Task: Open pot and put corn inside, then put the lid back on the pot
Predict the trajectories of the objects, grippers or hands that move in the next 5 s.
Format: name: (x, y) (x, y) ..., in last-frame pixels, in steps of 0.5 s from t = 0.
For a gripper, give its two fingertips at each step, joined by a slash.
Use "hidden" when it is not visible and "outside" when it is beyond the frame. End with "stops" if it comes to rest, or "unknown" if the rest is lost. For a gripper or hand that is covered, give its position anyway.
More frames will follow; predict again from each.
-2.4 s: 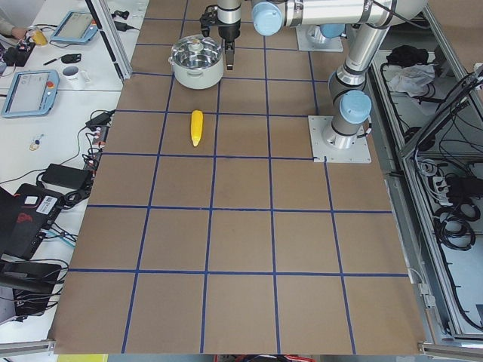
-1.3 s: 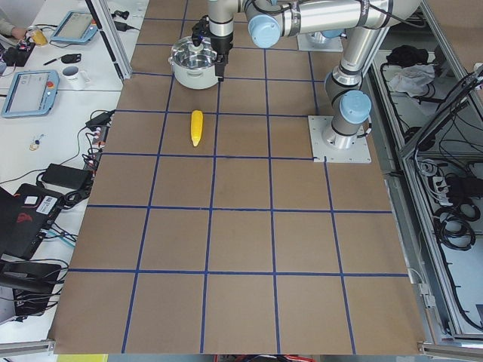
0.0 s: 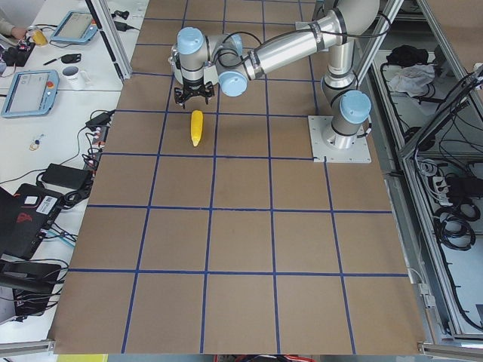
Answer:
yellow corn cob: (196, 127) (196, 127) (196, 127) (196, 127) (195, 125) (195, 123) (196, 108) (198, 87) (195, 75) (192, 64) (194, 60)
glass pot lid: (196, 51) (196, 51) (196, 51) (196, 51) (196, 51) (196, 51) (196, 50) (195, 48) (199, 41) (204, 33) hidden
robot's left gripper: (185, 109)/(206, 105) (186, 119)/(206, 117) (188, 127)/(207, 125) (189, 130)/(208, 127) (192, 132)/(208, 129) (193, 129)/(202, 127) (190, 109)/(199, 109) (195, 88)/(202, 88) (195, 80)/(202, 81) (187, 64)/(194, 66) (189, 53)/(196, 54)
robot's right gripper: outside outside (197, 27)/(202, 17) (192, 46)/(197, 36) (191, 49)/(195, 39) (192, 50)/(195, 43) (192, 49)/(194, 44) (191, 45)/(194, 40) (197, 19)/(199, 14) outside outside

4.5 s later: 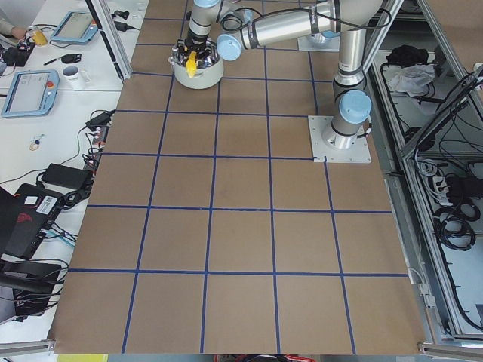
yellow corn cob: (192, 63) (194, 59) (196, 55) (197, 54) (195, 57) stops
glass pot lid: (204, 32) hidden hidden hidden hidden hidden hidden (203, 34) (200, 40) (197, 46) (196, 50)
robot's left gripper: (187, 64)/(194, 65) (189, 52)/(196, 54) (193, 47)/(199, 49) (193, 52)/(199, 53) (187, 47)/(202, 50) (186, 38)/(205, 41) (184, 47)/(201, 42) (192, 59)/(204, 47) (212, 67)/(217, 53) (219, 74)/(220, 60) (225, 78)/(225, 63)
robot's right gripper: outside outside outside outside outside outside outside (200, 26)/(202, 21) (198, 42)/(200, 37) (193, 45)/(195, 40) (192, 47)/(194, 41)

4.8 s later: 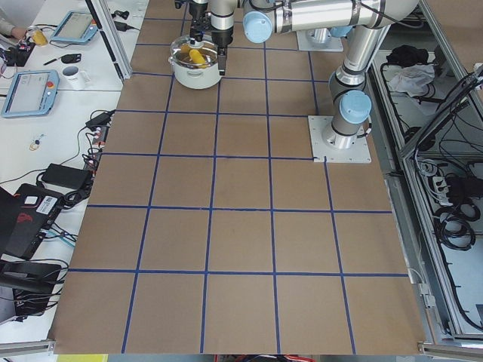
robot's right gripper: (192, 46)/(194, 41) (193, 47)/(194, 42) (193, 49)/(195, 43) (193, 49)/(195, 44) (191, 47)/(193, 42) (190, 48)/(192, 42) (191, 49)/(192, 43) (190, 48)/(193, 40) (200, 14)/(204, 6) outside outside

